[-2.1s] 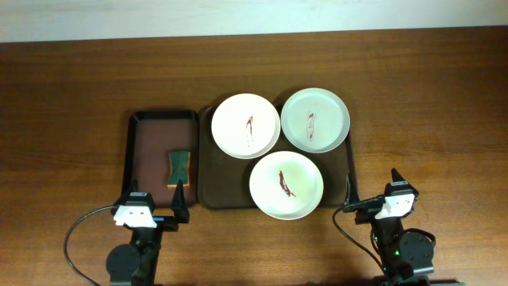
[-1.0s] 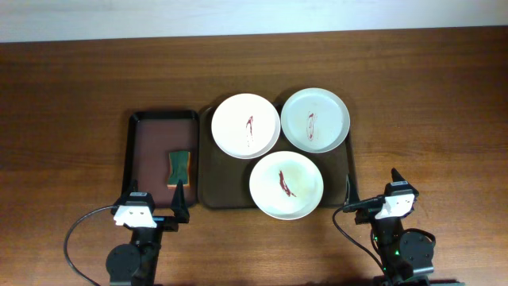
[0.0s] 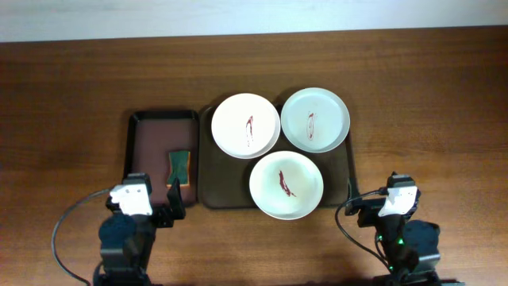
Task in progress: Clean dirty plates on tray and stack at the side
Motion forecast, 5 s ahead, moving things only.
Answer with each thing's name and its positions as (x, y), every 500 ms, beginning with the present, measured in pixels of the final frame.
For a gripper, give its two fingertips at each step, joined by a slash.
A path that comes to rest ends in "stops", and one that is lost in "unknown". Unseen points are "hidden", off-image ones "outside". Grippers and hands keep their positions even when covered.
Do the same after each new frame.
green and orange sponge: (179, 168) (179, 168) (179, 168) (179, 168) (179, 168) (179, 167) (179, 164) (175, 141) (163, 109) (159, 111) (162, 122)
robot's left gripper: (136, 183)/(177, 180) (136, 176)/(177, 172) (153, 161)/(185, 157) (174, 166)/(192, 165) (176, 168)/(186, 168) (180, 164)/(180, 164) (180, 164)/(180, 164) (174, 132)/(174, 132) (165, 111)/(165, 111) (158, 115)/(158, 115) (158, 115)/(158, 115)
robot's right gripper: (351, 178)/(392, 175) (347, 166)/(389, 161) (337, 164)/(376, 160) (336, 164)/(373, 161) (336, 164)/(373, 161) (327, 173)/(350, 172) (318, 184)/(323, 185) (314, 181)/(314, 181) stops

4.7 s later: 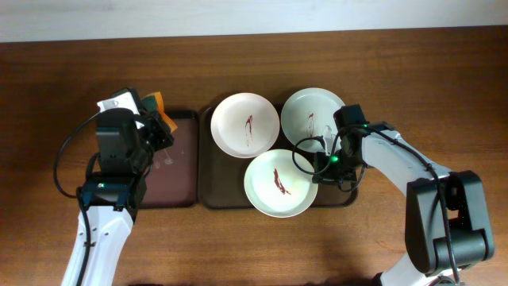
cream plate: (281, 183) (281, 183) (281, 183) (281, 183) (281, 182) (280, 181) (280, 181) (280, 181) (281, 182) (287, 175) (283, 155)
green and orange sponge: (159, 112) (165, 128) (196, 142) (248, 160) (288, 181) (265, 169) (216, 158) (181, 162) stops
robot's left gripper: (158, 115)/(158, 115) (159, 119)/(159, 119) (172, 157)/(172, 157) (256, 157)/(256, 157) (298, 184)/(298, 184) (274, 171)/(274, 171) (192, 144)/(192, 144) (170, 152)/(192, 154) (173, 161)/(193, 163) (166, 152)/(201, 154) (168, 153)/(203, 155)
robot's right gripper: (314, 181)/(314, 181) (314, 181)/(314, 181) (314, 181)/(314, 181) (314, 181)/(314, 181) (314, 181)/(314, 181) (313, 180)/(314, 180) (314, 181)/(314, 181) (314, 181)/(314, 181) (314, 181)/(314, 181) (316, 179)/(316, 179) (316, 144)/(316, 144)

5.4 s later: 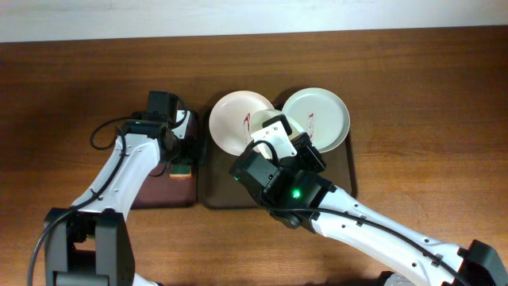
cream plate: (278, 136) (347, 142) (388, 145) stops
pale pink plate: (243, 123) (243, 123) (243, 123) (244, 132) (250, 166) stops
green and orange sponge: (181, 161) (181, 161) (181, 161) (181, 161) (181, 161) (181, 161) (181, 161) (180, 152) (172, 122) (165, 110) (206, 143)
robot's left gripper: (168, 153)/(203, 155) (168, 153)/(203, 155) (168, 153)/(203, 155) (168, 153)/(203, 155) (169, 152)/(203, 154) (160, 155)/(184, 150) (176, 159)/(195, 156) (183, 156)/(183, 156) (164, 114)/(164, 114) (162, 112)/(162, 112) (189, 156)/(189, 156)
robot's right gripper: (306, 135)/(306, 135) (423, 144)/(423, 144) (350, 135)/(361, 139) (263, 142)/(272, 144) (284, 169)/(284, 169) stops

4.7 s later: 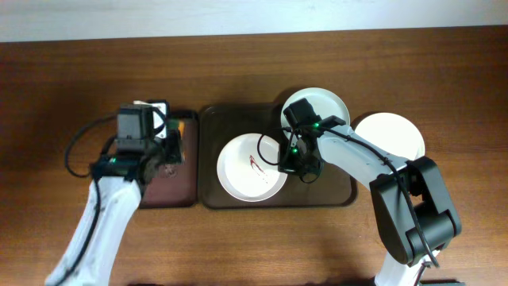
pale pink plate: (252, 168) (252, 168) (252, 168) (253, 168) (253, 168) (253, 168) (253, 168) (259, 155) (260, 132) (281, 115) (391, 135)
green and orange sponge: (175, 141) (227, 144) (273, 173) (233, 160) (180, 167) (182, 155) (176, 162) stops
robot's left gripper: (172, 138)/(172, 138) (225, 141)/(225, 141) (274, 169)/(274, 169) (237, 153)/(237, 153) (172, 168)/(187, 166) (169, 147)/(190, 146) (174, 171)/(182, 171) (162, 164)/(198, 162) stops
robot's right gripper: (285, 170)/(285, 170) (285, 171)/(285, 171) (285, 171)/(285, 171) (286, 172)/(286, 172) (282, 170)/(290, 171) (283, 171)/(290, 172) (283, 171)/(291, 172) (291, 153)/(291, 153) (286, 126)/(286, 126) (310, 115)/(310, 115) (421, 156)/(421, 156)

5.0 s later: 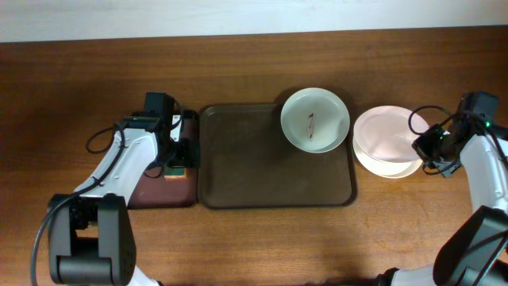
pale blue-green plate: (315, 120) (315, 120) (278, 145) (262, 153) (252, 157) stops
green and orange sponge: (175, 162) (175, 162) (175, 162) (177, 162) (179, 156) (177, 142) (167, 123) (158, 108) (158, 106) (167, 136) (215, 149)
robot's left gripper: (163, 162)/(198, 160) (163, 162)/(198, 160) (163, 162)/(198, 160) (166, 154)/(195, 152) (174, 160)/(188, 159) (171, 134)/(171, 134) (158, 114)/(158, 114) (157, 113)/(157, 113) (157, 111)/(157, 111) (164, 131)/(164, 131) (196, 146)/(196, 146)
robot's right gripper: (421, 156)/(421, 156) (333, 142)/(351, 149) (310, 153)/(310, 153) (286, 158)/(286, 158) stops

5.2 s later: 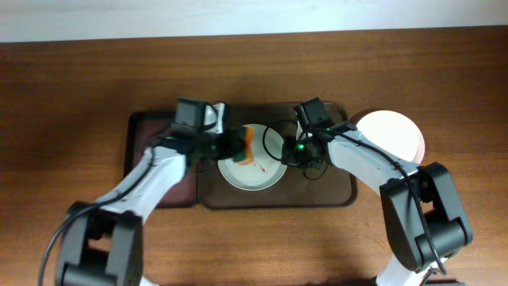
pale blue-green plate: (252, 157) (252, 157) (252, 157) (252, 157) (254, 158) (272, 143) (295, 118) (294, 115) (322, 116) (369, 128) (389, 143)
green and orange sponge: (243, 145) (249, 161) (203, 146) (248, 156) (206, 151) (178, 163) stops
robot's left gripper: (246, 145)/(246, 145) (247, 158)/(247, 158) (196, 139)/(196, 139) (247, 153)/(247, 153) (179, 146)/(179, 146) (171, 159)/(191, 160) (171, 151)/(192, 152) (169, 154)/(194, 155) (167, 155)/(189, 155) (164, 157)/(192, 158) (142, 179)/(178, 168)
robot's right gripper: (286, 158)/(286, 158) (286, 159)/(286, 159) (284, 159)/(287, 159) (285, 159)/(286, 160) (284, 161)/(289, 162) (319, 131)/(319, 131) (320, 114)/(320, 114) (321, 113)/(321, 113) (332, 114)/(332, 114) (418, 154)/(420, 156) (332, 143)/(368, 144)

